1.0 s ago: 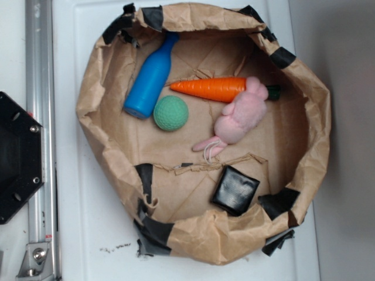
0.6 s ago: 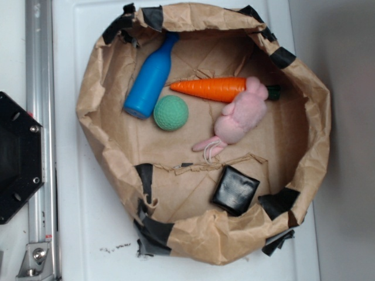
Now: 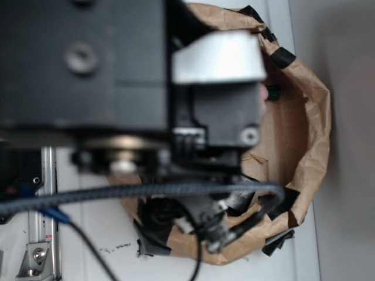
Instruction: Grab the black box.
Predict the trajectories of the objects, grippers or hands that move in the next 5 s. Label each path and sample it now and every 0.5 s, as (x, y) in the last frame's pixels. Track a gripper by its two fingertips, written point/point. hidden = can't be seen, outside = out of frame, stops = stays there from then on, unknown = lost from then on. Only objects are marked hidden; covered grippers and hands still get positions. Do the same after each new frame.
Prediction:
black robot gripper: (179, 173)/(138, 102) (198, 170)/(163, 106) (205, 170)/(173, 111) (211, 163)/(182, 113) (226, 184)/(198, 139) (230, 194)/(204, 150) (202, 140)/(165, 88) (192, 135)/(156, 82) (183, 130)/(147, 76) (193, 143)/(161, 92) (218, 168)/(190, 122)

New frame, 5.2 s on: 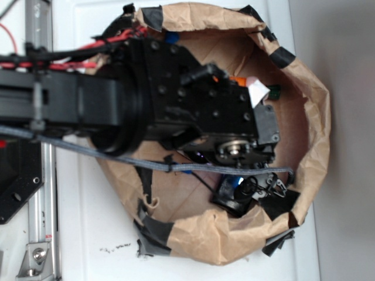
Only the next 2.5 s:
black box: (235, 191) (235, 191) (235, 191) (228, 194) (217, 198) (207, 145)
black robot gripper: (227, 179)/(202, 135) (236, 195)/(214, 152) (241, 205)/(223, 166) (235, 210)/(220, 175) (223, 215)/(209, 180) (216, 162)/(199, 125)

